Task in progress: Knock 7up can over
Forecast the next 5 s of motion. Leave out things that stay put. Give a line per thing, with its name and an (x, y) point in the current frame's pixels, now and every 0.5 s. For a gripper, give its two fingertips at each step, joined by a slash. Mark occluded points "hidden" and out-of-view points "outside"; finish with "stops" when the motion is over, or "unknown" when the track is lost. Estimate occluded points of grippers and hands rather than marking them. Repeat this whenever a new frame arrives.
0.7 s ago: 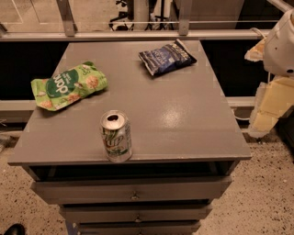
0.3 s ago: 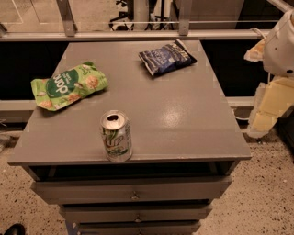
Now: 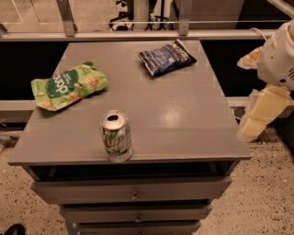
silver 7up can: (116, 136) (116, 136) (116, 136) (116, 136) (116, 136) (116, 136) (116, 136) (123, 126) (144, 107) (171, 89) (195, 83)
robot gripper: (242, 139)/(238, 63) (207, 147)/(212, 80) (178, 151)/(187, 89) (151, 159)/(161, 95) (130, 169)/(141, 101) (114, 171)/(127, 106) (104, 155)/(116, 117) (112, 139)/(121, 110) (135, 119)/(141, 94) (164, 102)/(166, 78) (191, 96)/(187, 75)

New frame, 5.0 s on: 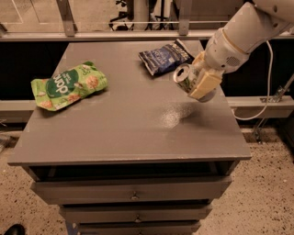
silver 7up can: (195, 83) (198, 89) (198, 94) (191, 98) (187, 100) (184, 98) (184, 98) (185, 99) (186, 101) (187, 103) (188, 105)
robot gripper: (191, 96)/(187, 75) (199, 103)/(193, 80) (199, 108)/(193, 84) (200, 115)/(184, 84) (204, 120)/(178, 80) (209, 124)/(176, 75) (212, 126)/(179, 76) (214, 126)/(182, 76) (216, 122)/(189, 73) (230, 112)/(211, 59) (249, 104)/(237, 49)

